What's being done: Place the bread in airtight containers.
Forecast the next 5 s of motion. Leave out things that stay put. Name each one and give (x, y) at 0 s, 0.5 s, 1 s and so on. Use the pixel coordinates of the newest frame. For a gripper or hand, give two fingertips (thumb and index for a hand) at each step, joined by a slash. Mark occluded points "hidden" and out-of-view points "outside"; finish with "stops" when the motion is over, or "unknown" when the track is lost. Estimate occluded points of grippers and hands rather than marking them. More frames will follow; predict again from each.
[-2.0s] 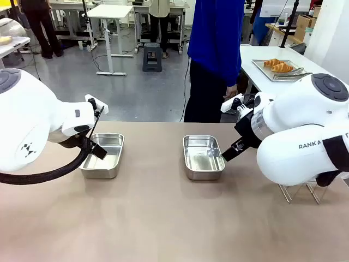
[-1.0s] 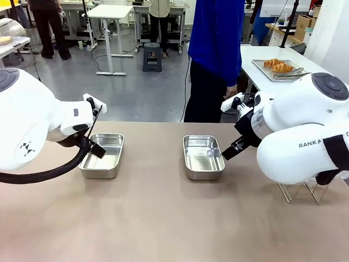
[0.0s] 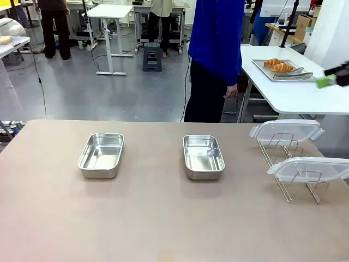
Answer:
metal baking tray: (284, 70) (284, 70) (284, 70) (284, 70) (284, 70) (282, 66) (267, 57) (234, 57) (198, 59) (162, 62) (148, 72)
golden croissant: (282, 68) (282, 68) (282, 68) (282, 68) hidden (280, 62) (265, 53) (233, 53) (197, 56) (162, 59) (150, 68)
golden croissant: (274, 63) (274, 63) (274, 63) (274, 63) hidden (274, 58) (263, 48) (237, 49) (210, 54) (182, 58) (174, 69)
metal tongs: (293, 74) (293, 74) (293, 74) (293, 74) (293, 74) (291, 70) (271, 61) (229, 59) (183, 60) (137, 60) (119, 69)
hand on the left: (233, 97)/(224, 98) (232, 96)/(222, 97) (236, 91)/(228, 94) (248, 86)/(241, 90) (289, 78)/(285, 84) (291, 72)/(289, 79) (263, 63)/(260, 68) (219, 60)/(216, 65) (173, 59)/(169, 63) (127, 58)/(122, 61) (110, 64)/(105, 68)
hand on the right: outside outside outside outside outside outside (255, 41)/(260, 43) (238, 46)/(243, 48) (217, 51)/(222, 54) (196, 57)/(202, 60) (188, 67)/(196, 72)
robot's right gripper: (326, 75)/(318, 83) outside outside stops

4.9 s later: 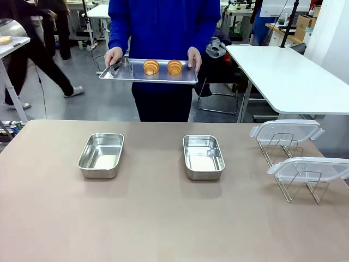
metal baking tray: (149, 71) (145, 77) (148, 83) (146, 80) (135, 81) (130, 79) (132, 78) (135, 77) (140, 78) (144, 79) (147, 80)
golden croissant: (151, 67) (145, 73) (148, 79) (146, 76) (135, 76) (132, 75) (134, 74) (137, 73) (142, 73) (146, 75) (148, 76)
golden croissant: (174, 68) (170, 74) (173, 78) (171, 75) (161, 76) (158, 75) (160, 74) (163, 73) (167, 73) (171, 74) (173, 75)
metal tongs: (121, 68) (115, 74) (118, 79) (115, 77) (103, 77) (99, 75) (101, 75) (103, 74) (109, 74) (114, 75) (117, 76)
hand on the left: (112, 63)/(107, 67) (103, 70)/(98, 74) (104, 76)/(99, 81) (101, 76)/(97, 80) (93, 75)/(88, 79) (90, 71)/(85, 76) (91, 71)/(86, 75) (95, 69)/(88, 74) (118, 69)/(100, 70) (125, 72)/(107, 72) (127, 72)/(110, 74)
hand on the right: (190, 66)/(197, 71) (183, 70)/(193, 75) (189, 75)/(196, 80) (187, 70)/(196, 76) (176, 72)/(185, 79) (172, 72)/(181, 79) (177, 72)/(184, 77) (183, 73)/(187, 76) (188, 73)/(192, 76) (192, 74)/(196, 77) (194, 74)/(198, 77)
robot's left gripper: outside outside outside outside outside (52, 64)/(31, 66) (57, 90)/(29, 94) (57, 86)/(30, 90) (71, 123)/(46, 123) (84, 142)/(61, 139) (92, 149)/(69, 147)
robot's right gripper: outside outside outside outside (325, 86)/(323, 91) (271, 88)/(253, 91) (255, 124)/(231, 126) (257, 118)/(233, 120) (245, 137)/(221, 139) (239, 149)/(215, 151) (234, 155)/(211, 157)

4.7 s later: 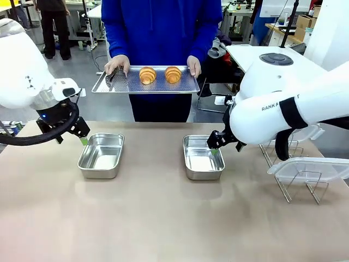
stainless steel container: (101, 156) (101, 156) (101, 156) (99, 156) (95, 156) (95, 149) (98, 131) (100, 121) stops
stainless steel container: (203, 158) (203, 158) (203, 158) (204, 158) (206, 158) (211, 150) (220, 129) (225, 117) stops
metal baking tray: (146, 80) (148, 80) (149, 81) (150, 82) (150, 82) (148, 82) (147, 81) (146, 79) (150, 78) (160, 77) (166, 78)
golden croissant: (147, 75) (149, 76) (150, 77) (151, 77) (150, 78) (149, 78) (148, 77) (147, 75) (141, 69) (122, 82) (106, 117)
golden croissant: (173, 75) (174, 75) (175, 76) (176, 76) (176, 77) (175, 77) (174, 76) (172, 75) (175, 73) (185, 73) (190, 74)
metal tongs: (116, 76) (119, 76) (121, 77) (123, 77) (123, 77) (125, 73) (129, 64) (137, 60) (138, 58) (122, 69) (106, 91)
hand on the left: (126, 73)/(109, 74) (128, 72)/(111, 74) (129, 71)/(113, 75) (130, 71)/(114, 75) (130, 71)/(114, 76) (131, 68)/(115, 73) (134, 59)/(120, 66) (140, 54)/(127, 62) (140, 52)/(128, 59) (127, 59)/(113, 66) (114, 77)/(96, 84)
hand on the right: (193, 74)/(197, 77) (194, 74)/(198, 77) (195, 75)/(199, 78) (196, 76)/(200, 78) (196, 77)/(200, 79) (195, 77)/(200, 79) (194, 76)/(198, 79) (192, 74)/(196, 78) (195, 72)/(199, 75) (204, 72)/(208, 76) (209, 73)/(212, 76)
robot's left gripper: (88, 145)/(65, 143) (93, 152)/(70, 149) (90, 155)/(78, 154) (86, 153)/(83, 153) (84, 154)/(83, 154) (85, 149)/(84, 149) (86, 122)/(85, 122) (89, 122)/(88, 123) stops
robot's right gripper: (237, 152)/(213, 154) (235, 158)/(211, 159) (226, 161)/(216, 161) (221, 160)/(218, 160) (221, 160)/(220, 160) (225, 157)/(224, 157) (237, 130)/(236, 130) (241, 120)/(239, 120) stops

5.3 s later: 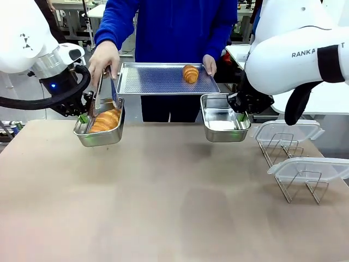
stainless steel container: (100, 122) (100, 122) (99, 126) (95, 145) (97, 158) stops
metal baking tray: (166, 79) (164, 80) (154, 80) (138, 77) (148, 77) (153, 79) (154, 82) (157, 83) (165, 81) (169, 81) (170, 82)
golden croissant: (105, 122) (105, 122) (104, 126) (100, 145) (102, 159) stops
golden croissant: (190, 74) (188, 75) (179, 75) (163, 73) (173, 72) (179, 74) (180, 76) (181, 75) (191, 73) (201, 83) (209, 101)
metal tongs: (106, 87) (125, 79) (125, 75) (108, 73) (122, 72) (149, 62) (167, 62) (172, 65) (178, 61) (177, 61) (171, 65)
hand on the left: (115, 77)/(95, 85) (132, 73)/(115, 77) (130, 65)/(110, 68) (109, 65)/(91, 72) (126, 63)/(110, 73) (148, 56)/(137, 65) (162, 55)/(153, 64) (165, 55)/(158, 64) (171, 49)/(164, 60) (171, 49)/(163, 61) (166, 55)/(156, 65)
hand on the right: (209, 73)/(213, 76) (208, 74)/(211, 77) (199, 75)/(203, 77) (183, 73)/(187, 76) (192, 71)/(197, 74) (198, 73)/(202, 76) (199, 74)/(203, 77) (202, 74)/(206, 77) (208, 74)/(211, 77) (211, 74)/(214, 76) (212, 74)/(215, 76)
robot's left gripper: (89, 123)/(88, 123) (89, 123)/(88, 123) (88, 126)/(87, 126) (84, 149)/(83, 149) (87, 160)/(85, 160) (96, 158)/(80, 159) (99, 147)/(76, 148) (79, 108)/(59, 106) (9, 103)/(8, 95) (3, 104)/(4, 93) (5, 104)/(5, 93)

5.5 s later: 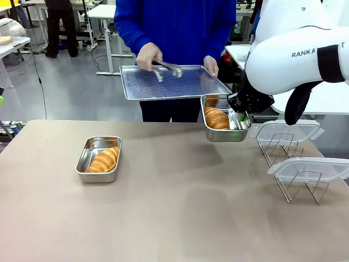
stainless steel container: (225, 118) (225, 118) (216, 135) (211, 146) (207, 156) (208, 158) stops
metal baking tray: (171, 82) (153, 80) (130, 80) (151, 75) (172, 69) (219, 58) (239, 53) (250, 49) (257, 55) (279, 65) (282, 67)
golden croissant: (217, 120) (217, 120) (208, 136) (204, 147) (200, 157) (200, 159) stops
metal tongs: (164, 70) (129, 76) (107, 76) (128, 72) (149, 67) (213, 57) (250, 55) hidden hidden (289, 67) (291, 69)
hand on the left: (161, 61)/(150, 70) (116, 68)/(95, 79) (88, 70)/(78, 75) (107, 70)/(100, 75) (125, 70)/(122, 75) (194, 65)/(196, 70) (239, 63)/(242, 68) (254, 55)/(254, 61) outside (290, 70)/(287, 76) (291, 74)/(288, 80)
hand on the right: (213, 74)/(216, 76) (196, 71)/(200, 74) (176, 74)/(179, 77) (189, 66)/(193, 69) (202, 58)/(206, 60) (223, 45)/(228, 46) (225, 39)/(230, 40) (232, 36)/(237, 38) outside outside outside
robot's right gripper: (242, 120)/(241, 120) (242, 120)/(241, 120) (234, 140)/(233, 140) (224, 152)/(223, 152) (222, 159)/(221, 159) (222, 162)/(221, 162) (234, 160)/(213, 159) (234, 135)/(216, 133) (236, 90)/(215, 89) (279, 93)/(278, 95) (274, 101)/(276, 108)

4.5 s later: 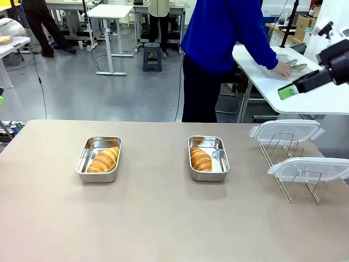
clear plastic lid: (312, 170) (312, 170) (312, 170) (312, 170) (312, 170) (312, 170) (312, 170) (312, 170) (312, 170) (310, 168) (311, 163)
hand on the left: (290, 70)/(287, 76) (291, 74)/(288, 80) (263, 79)/(259, 85) (231, 84)/(227, 88) (238, 88)/(232, 92) (236, 91)/(229, 94) (224, 92)/(218, 96) (184, 81)/(181, 86) (165, 86)/(163, 90) (139, 87)/(138, 91) (142, 93)/(142, 98)
hand on the right: outside outside outside outside outside outside outside (230, 78)/(228, 82) (223, 84)/(221, 87) (205, 86)/(204, 89) (200, 102)/(198, 105)
robot's right gripper: (279, 93)/(278, 95) (274, 101)/(276, 108) (276, 104)/(277, 111) (276, 103)/(278, 110) (285, 113)/(294, 127) (314, 132)/(336, 154) (321, 151)/(339, 176) (314, 149)/(328, 173) (315, 160)/(318, 166) (318, 159)/(321, 165) (320, 155)/(323, 159)

